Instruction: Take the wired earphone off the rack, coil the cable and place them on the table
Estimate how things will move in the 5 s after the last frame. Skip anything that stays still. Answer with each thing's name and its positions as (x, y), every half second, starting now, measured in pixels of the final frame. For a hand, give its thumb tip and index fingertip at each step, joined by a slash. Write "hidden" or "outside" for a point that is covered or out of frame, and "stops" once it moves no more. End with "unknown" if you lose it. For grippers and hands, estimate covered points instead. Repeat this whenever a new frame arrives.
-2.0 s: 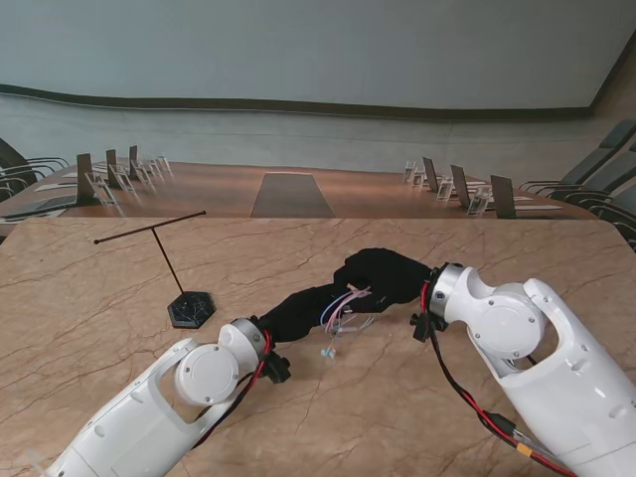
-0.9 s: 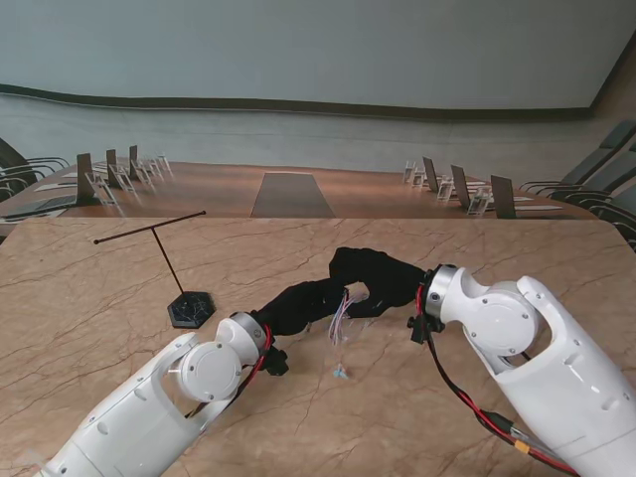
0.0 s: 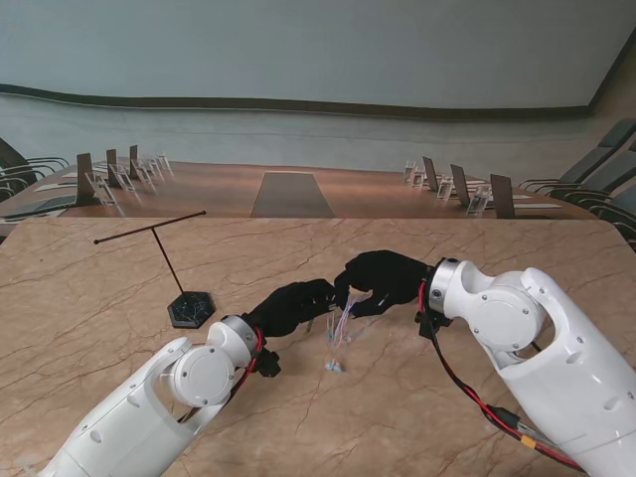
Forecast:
left hand: (332, 307)/(337, 297) (333, 310)/(336, 299) (338, 316)/(332, 305) (343, 318)/(346, 303) (347, 313)/(348, 299) (351, 317)/(350, 304) (350, 315)/(348, 302) (349, 313)/(347, 300) (345, 311)/(346, 298) (338, 305)/(344, 293) (335, 299)/(340, 287)
right hand: (351, 313)/(340, 302) (349, 315)/(336, 301) (351, 314)/(339, 301) (345, 311)/(333, 293) (343, 308)/(331, 290) (343, 309)/(332, 292) (341, 308)/(329, 291) (339, 306)/(327, 289) (338, 307)/(326, 290) (346, 315)/(336, 300) (350, 316)/(339, 303)

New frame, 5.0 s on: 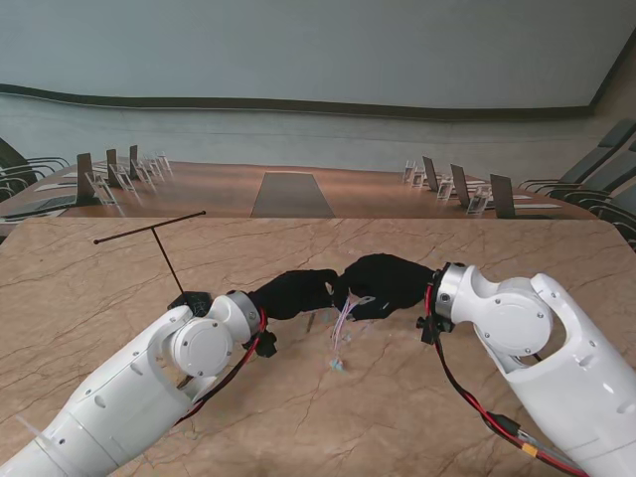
left hand: (335, 299)/(340, 286) (331, 291)/(337, 278) (331, 281)/(335, 269) (331, 279)/(335, 267) (334, 275)/(338, 265) (338, 272)/(342, 262) (343, 272)/(346, 261) (343, 283)/(345, 270) (345, 289)/(348, 275) (345, 284)/(349, 271) (344, 282)/(347, 269)
right hand: (350, 316)/(339, 303) (350, 313)/(339, 301) (352, 314)/(342, 303) (353, 311)/(342, 301) (357, 314)/(346, 303) (358, 313)/(347, 303) (357, 312)/(347, 301) (355, 307)/(343, 294) (355, 302)/(343, 289) (355, 309)/(344, 296) (355, 313)/(344, 300)

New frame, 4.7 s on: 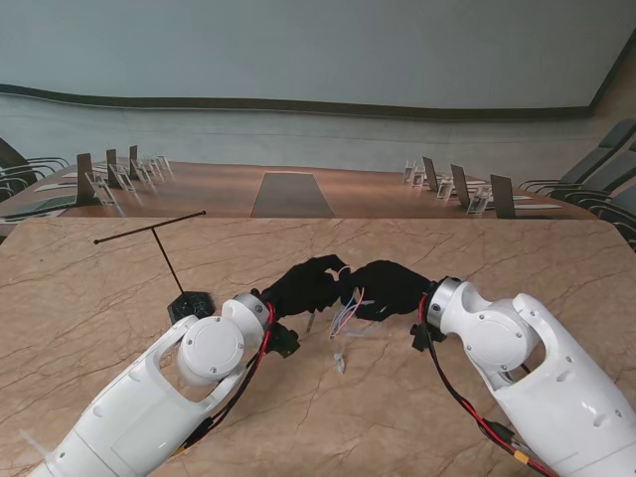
pink and blue wired earphone: (349, 315) (349, 314) (348, 312) (348, 310) (351, 309) (349, 309) (347, 311) (349, 309) (352, 313) (354, 313) (362, 305)
left hand: (346, 281)/(349, 269) (343, 282)/(346, 269) (343, 289)/(347, 275) (344, 296)/(348, 280) (344, 300)/(351, 284) (343, 301)/(350, 285) (341, 301)/(349, 286) (339, 302)/(344, 290) (339, 299)/(344, 291) (334, 295)/(337, 289) (321, 293)/(323, 287)
right hand: (356, 313)/(345, 301) (355, 312)/(344, 299) (354, 307)/(342, 293) (354, 301)/(340, 285) (356, 298)/(343, 278) (358, 299)/(343, 278) (355, 300)/(340, 279) (358, 299)/(343, 283) (359, 301)/(348, 287) (364, 300)/(354, 289) (372, 293)/(364, 283)

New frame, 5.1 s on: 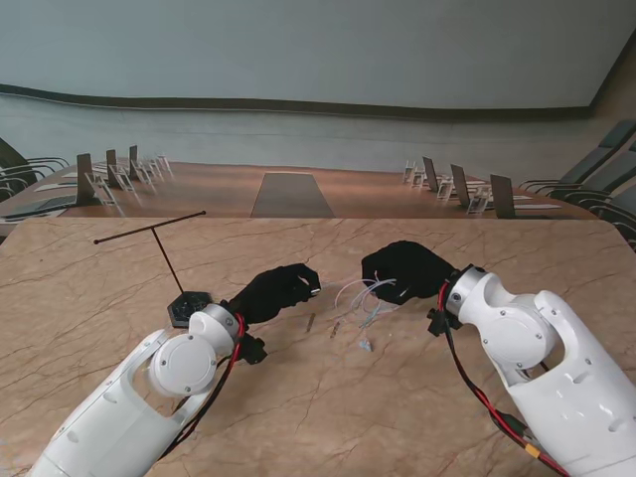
pink and blue wired earphone: (365, 302) (363, 285) (360, 273) (355, 273) (353, 277) (353, 276) (359, 286) (361, 285) (362, 282) stops
left hand: (317, 292)/(319, 286) (333, 307)/(336, 301) (342, 317)/(345, 310) (347, 318)/(350, 311) (348, 320)/(351, 313) (346, 320)/(349, 313) (351, 320)/(354, 311) (358, 319)/(360, 309) (365, 318)/(367, 308) (365, 310)/(368, 299) (361, 309)/(363, 299)
right hand: (375, 291)/(367, 281) (371, 273)/(365, 264) (366, 260)/(360, 251) (361, 260)/(355, 250) (360, 264)/(354, 255) (361, 264)/(355, 255) (366, 275)/(361, 265) (365, 275)/(360, 265) (362, 271)/(356, 262) stops

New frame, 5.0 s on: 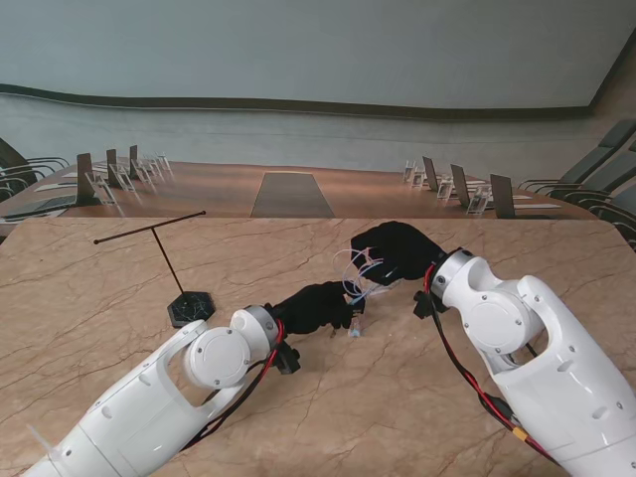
pink and blue wired earphone: (362, 280) (361, 277) (359, 278) (358, 280) (359, 280) (361, 281) (361, 280) (362, 276) (367, 278) (370, 304) (373, 330)
left hand: (361, 309)/(363, 299) (358, 311)/(361, 300) (360, 319)/(363, 306) (363, 312)/(366, 301) (360, 310)/(364, 299) (355, 314)/(359, 302) (351, 318)/(354, 305) (347, 321)/(350, 310) (340, 324)/(346, 316) (327, 323)/(333, 316) (314, 323)/(321, 316)
right hand: (363, 271)/(356, 261) (365, 267)/(358, 259) (362, 270)/(355, 261) (358, 273)/(351, 262) (361, 272)/(354, 261) (364, 271)/(357, 260) (367, 269)/(360, 258) (370, 265)/(362, 254) (372, 267)/(364, 257) (375, 295)/(366, 284) (377, 322)/(368, 311)

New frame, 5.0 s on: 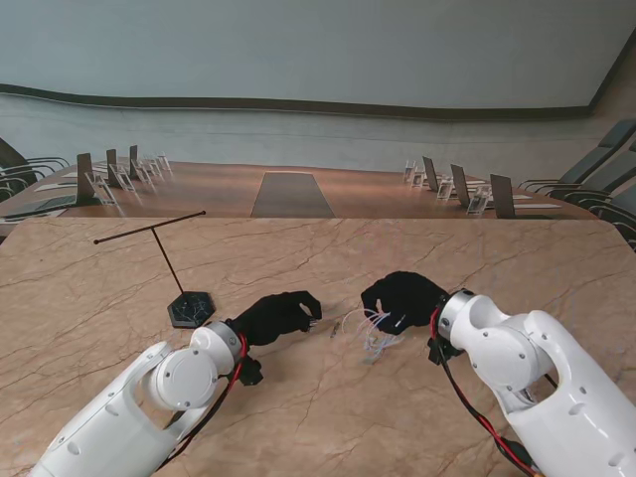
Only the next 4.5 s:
pink and blue wired earphone: (374, 333) (372, 357) (363, 357) (355, 357) (352, 357) (353, 357) (354, 357) (354, 362) (353, 368) (353, 374)
left hand: (313, 323)/(320, 316) (313, 325)/(320, 319) (311, 326)/(318, 320) (309, 327)/(315, 321) (306, 328)/(312, 322) (304, 330)/(308, 323) (301, 332)/(305, 325) (298, 340)/(301, 327) (295, 350)/(296, 329) (292, 359)/(292, 331)
right hand: (378, 325)/(369, 314) (372, 351)/(362, 336) (369, 354)/(355, 331) (365, 357)/(349, 326) (363, 353)/(348, 317) (360, 343)/(350, 305) (358, 333)/(351, 293) (363, 343)/(358, 298) (371, 360)/(365, 309) (377, 373)/(372, 317)

